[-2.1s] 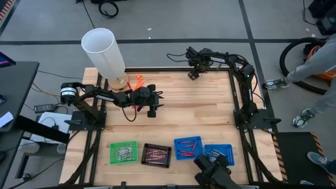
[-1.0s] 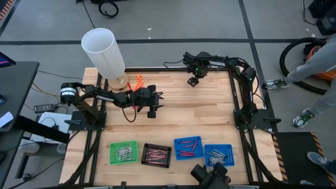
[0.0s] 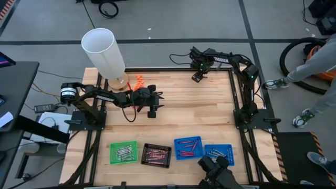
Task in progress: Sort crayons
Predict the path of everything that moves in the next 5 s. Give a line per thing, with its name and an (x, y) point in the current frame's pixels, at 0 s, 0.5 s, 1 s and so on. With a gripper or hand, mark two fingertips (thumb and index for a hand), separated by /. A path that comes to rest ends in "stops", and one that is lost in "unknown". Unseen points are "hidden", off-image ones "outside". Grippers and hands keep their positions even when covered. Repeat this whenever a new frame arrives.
robot's left gripper: (164, 99)/(164, 105) (164, 99)/(164, 105) (164, 99)/(164, 105) (162, 100)/(162, 106) (157, 104)/(157, 110) (153, 111)/(152, 117) (151, 117)/(149, 123) (150, 109)/(148, 114) (152, 106)/(151, 112) (153, 107)/(152, 114) (156, 110)/(156, 117)
robot's right gripper: (199, 79)/(203, 74) (200, 83)/(203, 79) (200, 84)/(202, 82) (199, 88)/(200, 87) (192, 99)/(192, 98) (189, 109)/(189, 108) (194, 113)/(194, 111) (200, 121)/(200, 120) (198, 141)/(198, 140) (192, 147)/(192, 145) (194, 147)/(194, 145)

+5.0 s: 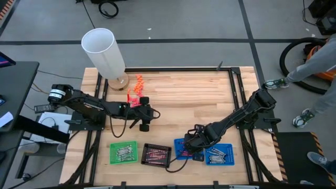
robot's left gripper: (156, 110)/(156, 117) (161, 116)/(160, 123) (165, 114)/(165, 121) (158, 114)/(157, 121) (151, 114)/(151, 122) (134, 103)/(134, 110) (134, 106)/(134, 113) stops
robot's right gripper: (194, 147)/(194, 145) (193, 145)/(193, 141) (179, 131)/(179, 128) (183, 119)/(183, 115) (195, 110)/(195, 107) (204, 104)/(204, 101) (205, 101)/(205, 98) (207, 101)/(208, 99) (206, 115)/(206, 112) stops

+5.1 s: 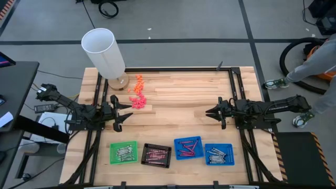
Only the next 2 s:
human hand: outside outside (0, 159)/(4, 157) (1, 154)/(8, 155) (5, 154)/(11, 157)

